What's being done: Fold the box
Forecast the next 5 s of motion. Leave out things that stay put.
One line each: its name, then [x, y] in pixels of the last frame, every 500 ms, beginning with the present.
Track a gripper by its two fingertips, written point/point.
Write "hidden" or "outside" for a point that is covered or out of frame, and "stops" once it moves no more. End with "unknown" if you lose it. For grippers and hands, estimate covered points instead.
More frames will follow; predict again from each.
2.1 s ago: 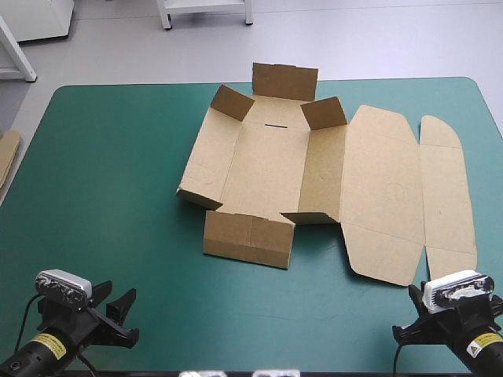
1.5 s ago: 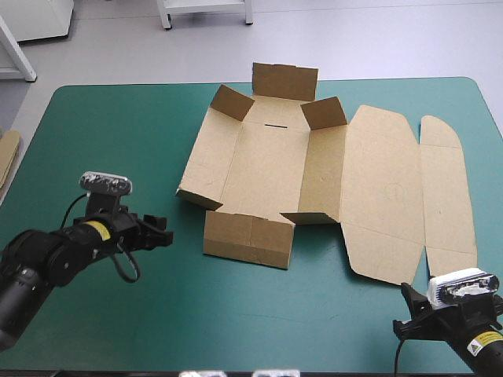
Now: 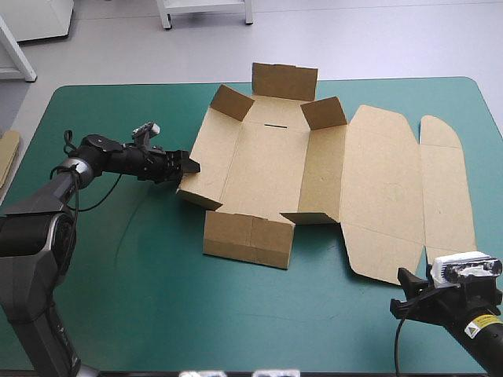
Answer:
brown cardboard box: [330, 177] [331, 177] [332, 178] [319, 203] [279, 231] [273, 220] [277, 223] [271, 229] stops
left gripper: [200, 167]/[193, 174] [208, 158]/[204, 163] [216, 149]/[214, 153] [213, 152]/[209, 155] [209, 136]/[206, 135] [239, 119]/[238, 114] [259, 140]/[258, 134] [254, 159]/[253, 153] stops
right gripper: [400, 269]/[432, 265] [400, 269]/[432, 265] [400, 269]/[432, 265] [400, 269]/[432, 265] [402, 266]/[434, 263] [418, 249]/[448, 246] [422, 198]/[451, 196] [403, 144]/[429, 143] [389, 113]/[412, 112] [375, 94]/[395, 93] [362, 108]/[380, 107]

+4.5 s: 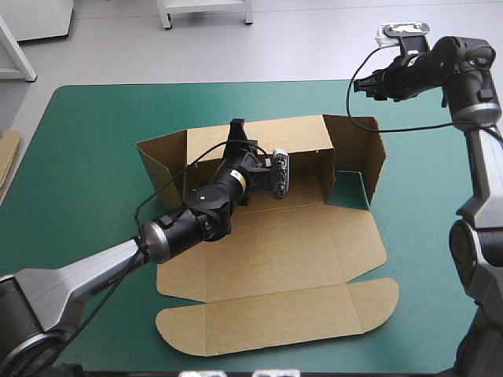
brown cardboard box: [270, 229] [269, 229] [267, 230] [267, 230] [266, 231] [265, 231] [264, 231] [262, 231] [258, 233] [266, 243] [270, 246]
left gripper: [252, 159]/[251, 154] [252, 159]/[251, 154] [252, 159]/[251, 154] [252, 159]/[251, 154] [252, 159]/[251, 154] [252, 159]/[251, 154] [251, 159]/[250, 153] [248, 158]/[248, 153] [245, 158]/[244, 149] [269, 172]/[261, 151] [241, 144]/[218, 120]
right gripper: [375, 93]/[395, 93] [362, 108]/[380, 107] [351, 125]/[366, 123] [344, 144]/[355, 137] [337, 164]/[344, 152] [327, 172]/[334, 159] [313, 168]/[325, 156] [307, 160]/[319, 150] [311, 153]/[321, 147] stops

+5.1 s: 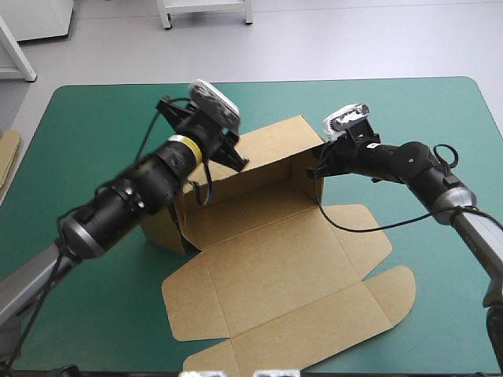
brown cardboard box: [270, 246] [270, 246] [278, 249] [296, 255] [304, 253] [302, 244] [302, 241] [302, 241] [301, 242] [298, 230] [298, 191]
left gripper: [236, 140]/[211, 116] [131, 113]/[105, 104] [76, 120]/[51, 114] [74, 127]/[51, 122] [74, 131]/[51, 126] [75, 132]/[52, 126] [75, 133]/[52, 127] [76, 134]/[53, 129] [80, 135]/[58, 129] [89, 138]/[70, 131] [122, 146]/[113, 140]
right gripper: [313, 152]/[321, 148] [313, 152]/[321, 148] [320, 152]/[329, 148] [336, 151]/[344, 148] [338, 143]/[346, 140] [333, 126]/[347, 122] [340, 139]/[361, 133] [330, 160]/[351, 153] [327, 160]/[342, 156] [333, 147]/[341, 145] [350, 114]/[357, 112]

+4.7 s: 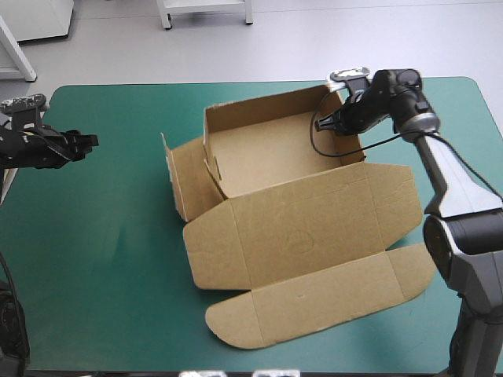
brown cardboard box: [297, 212] [299, 173] [301, 178] [303, 184] [300, 187] [297, 191] [289, 195] [278, 203] [273, 212] [274, 219] [275, 217]
left gripper: [97, 140]/[79, 133] [143, 151]/[140, 145] [168, 132]/[165, 125] [192, 114]/[189, 105] [212, 118]/[204, 109] [231, 122]/[220, 113] [228, 126]/[213, 122] [217, 134]/[203, 134] [215, 144]/[205, 144] [219, 152]/[209, 152] [223, 136]/[204, 139]
right gripper: [339, 134]/[346, 131] [360, 98]/[367, 95] [358, 102]/[365, 100] [356, 107]/[364, 105] [353, 111]/[360, 109] [349, 114]/[356, 113] [341, 118]/[349, 117] [332, 129]/[340, 128] [329, 142]/[336, 141] [328, 150]/[336, 150] [327, 139]/[344, 137]

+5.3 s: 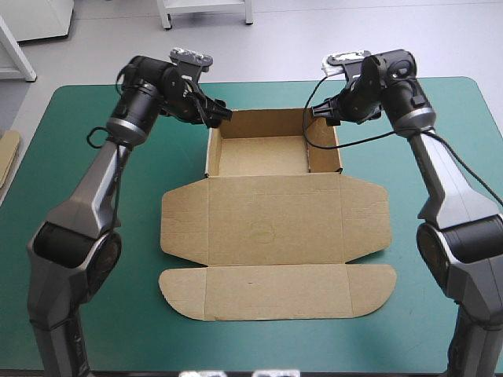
brown cardboard box: [275, 217] [275, 217] [275, 217] [275, 217] [284, 219] [341, 216] [422, 209] [452, 209] [453, 208] [449, 208] [446, 207]
left gripper: [222, 107]/[198, 113] [160, 103]/[130, 102] [117, 193]/[70, 181] [90, 249]/[41, 235] [110, 262]/[67, 247] [118, 263]/[77, 249] [118, 262]/[78, 248] [118, 262]/[78, 248] [100, 251]/[55, 241] [77, 237]/[27, 232] [64, 229]/[9, 226]
right gripper: [332, 124]/[355, 120] [352, 102]/[380, 98] [350, 122]/[375, 117] [331, 139]/[354, 135] [329, 149]/[342, 146] [382, 145]/[389, 144] [481, 149]/[483, 149] [501, 153]/[501, 153] [471, 144]/[481, 141] [431, 133]/[454, 125] [406, 126]/[437, 116]

